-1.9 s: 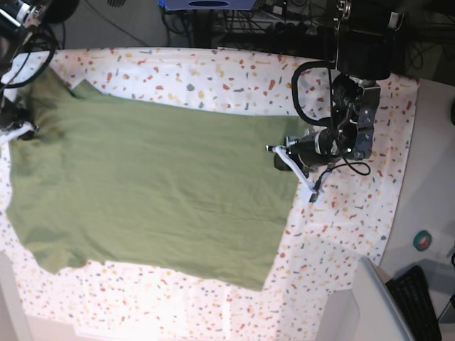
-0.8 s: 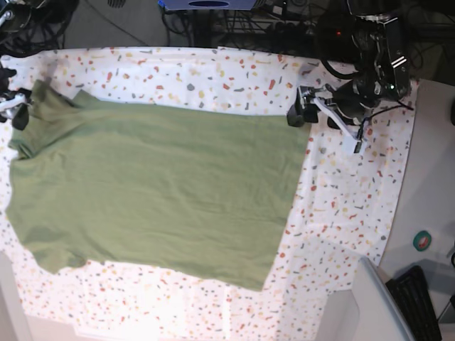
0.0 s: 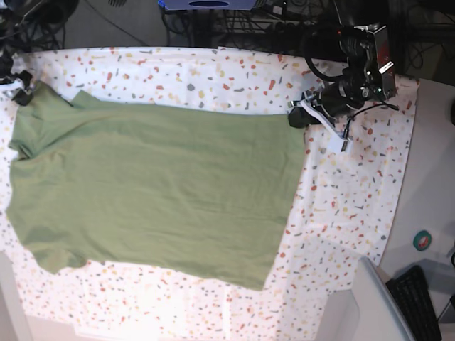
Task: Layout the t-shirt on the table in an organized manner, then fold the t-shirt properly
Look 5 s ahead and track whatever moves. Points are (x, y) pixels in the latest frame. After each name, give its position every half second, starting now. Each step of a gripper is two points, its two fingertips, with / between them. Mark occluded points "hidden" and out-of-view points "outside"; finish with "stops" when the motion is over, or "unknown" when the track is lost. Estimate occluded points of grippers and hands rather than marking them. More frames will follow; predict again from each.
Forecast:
green t-shirt: (149, 186) (151, 184) (159, 174) (166, 166) (164, 179) (161, 187) (160, 192) (160, 193) stops
robot's left gripper: (296, 122)/(295, 122) (297, 120)/(296, 120) (310, 113)/(309, 113) (318, 110)/(317, 110) (313, 137)/(312, 137) (307, 149)/(306, 149) (304, 164)/(303, 164) (305, 173)/(304, 173) (347, 172)/(319, 183) (338, 142)/(310, 147) (334, 136)/(307, 143)
robot's right gripper: (22, 106)/(12, 97) (28, 111)/(18, 101) (34, 87)/(33, 87) (26, 92)/(25, 91) (24, 143)/(23, 142) (24, 157)/(24, 156) (26, 176)/(26, 175) (21, 177)/(20, 177) (3, 178)/outside (40, 140)/(29, 130) (24, 134)/(16, 120)

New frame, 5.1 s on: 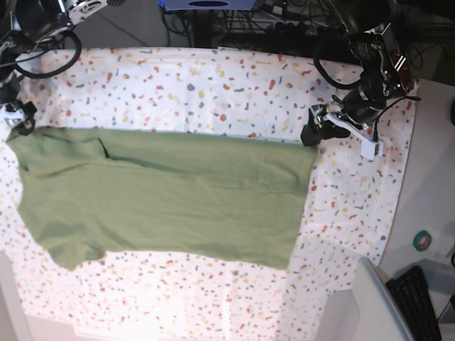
green t-shirt: (159, 195) (159, 195) (159, 195) (159, 195) (160, 194) (166, 174) (175, 138) stops
robot's left gripper: (334, 136)/(307, 143) (334, 137)/(307, 143) (319, 140)/(291, 144) (320, 151)/(292, 159) (297, 156)/(291, 158) (314, 126)/(313, 126) (332, 100)/(331, 100) (342, 97)/(324, 100) (385, 111)/(359, 117) (358, 128)/(358, 128) (358, 120)/(358, 120)
robot's right gripper: (23, 134)/(14, 119) (18, 132)/(13, 116) (21, 149)/(16, 132) (20, 151)/(16, 135) (19, 151)/(15, 134) (18, 117)/(18, 116) (25, 87)/(24, 86) (20, 89)/(14, 79) outside (23, 190)/(14, 184) (36, 177)/(27, 171)

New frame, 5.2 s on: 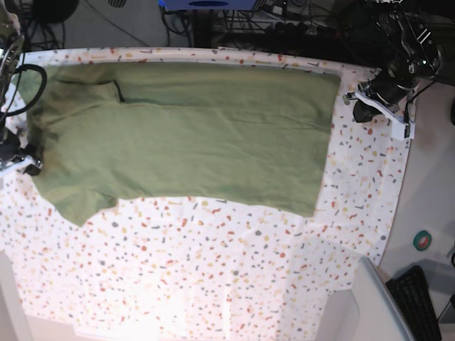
robot's left gripper: (358, 120)/(358, 120) (360, 120)/(360, 120) (361, 120)/(361, 120) (361, 120)/(361, 120) (361, 121)/(361, 121) (361, 121)/(361, 121) (361, 121)/(361, 121) (361, 119)/(361, 119) (361, 119)/(361, 119) (360, 121)/(360, 121) (353, 165)/(337, 164)
robot's right gripper: (35, 175)/(28, 171) (10, 179)/outside (27, 177)/(12, 164) (30, 170)/(29, 169) (38, 157)/(37, 156) (55, 138)/(54, 137) (38, 158)/(28, 151) (60, 183)/(44, 175) (56, 184)/(41, 176) (51, 179)/(48, 177) (46, 191)/(46, 191)

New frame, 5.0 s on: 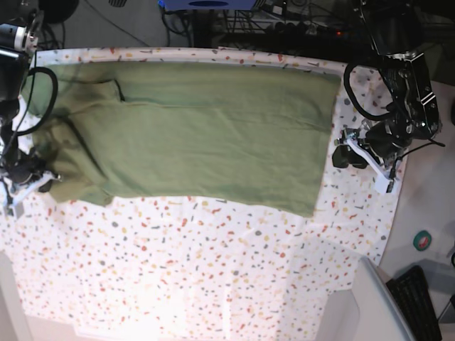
robot's left gripper: (353, 165)/(337, 164) (353, 158)/(336, 157) (353, 151)/(336, 150) (355, 149)/(338, 148) (355, 149)/(338, 148) (354, 150)/(338, 149) (339, 186)/(323, 185) (321, 208)/(305, 212) (326, 209)/(309, 212) (324, 212)/(299, 214) (314, 212)/(292, 213)
robot's right gripper: (46, 191)/(46, 191) (53, 187)/(52, 187) (58, 204)/(34, 194) (61, 194)/(38, 184) (70, 192)/(46, 183) (60, 188)/(59, 188) stops

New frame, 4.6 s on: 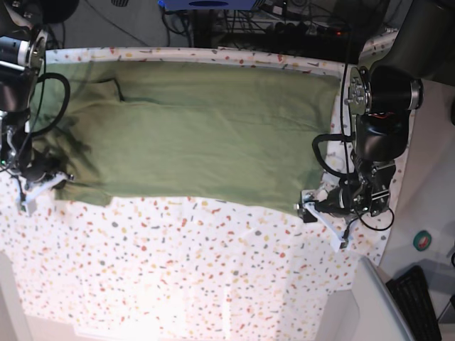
green t-shirt: (180, 134) (180, 134) (175, 146) (175, 158) (172, 156) (170, 150) (173, 139) (176, 134) (176, 132) stops
robot's left gripper: (325, 212)/(300, 214) (307, 212)/(297, 212) (307, 212)/(306, 212) (318, 213)/(317, 213) (317, 213)/(316, 213) (312, 181)/(310, 181) (322, 170)/(321, 169) (318, 158)/(317, 158) (317, 150)/(316, 149) (318, 148)/(317, 148) (318, 145)/(316, 145)
robot's right gripper: (59, 188)/(59, 188) (59, 188)/(58, 188) (50, 219)/(49, 219) (50, 230)/(50, 230) (53, 237)/(52, 236) (47, 222)/(47, 222) (42, 189)/(41, 189) (48, 161)/(48, 161) (49, 156)/(48, 157) (47, 165)/(47, 165) (36, 156)/(35, 156)

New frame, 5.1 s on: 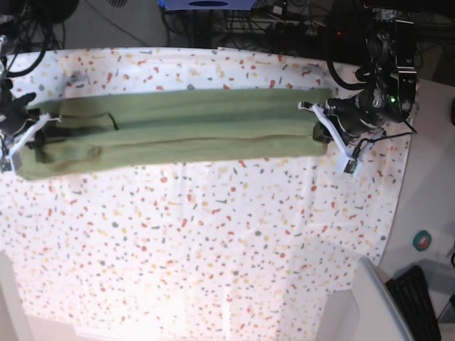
green t-shirt: (175, 129) (175, 129) (175, 128) (175, 128) (175, 128) (175, 128) (175, 128) (179, 127) (187, 127) (197, 128) (200, 128)
robot's left gripper: (317, 138)/(316, 138) (316, 134)/(314, 134) (315, 123)/(313, 123) (327, 131)/(307, 125) (301, 132)/(301, 132) (295, 110)/(295, 110) (303, 122)/(303, 122) (291, 116)/(291, 116) (315, 117)/(315, 117) (322, 119)/(321, 119) (329, 131)/(329, 131)
robot's right gripper: (39, 150)/(38, 150) (42, 145)/(41, 145) (47, 142)/(38, 141) (35, 155)/(21, 152) (27, 156)/(25, 155) (42, 150)/(41, 150) (25, 153)/(25, 153) (35, 140)/(35, 140) (39, 137)/(38, 136) (39, 130)/(38, 130) (61, 142)/(60, 142)

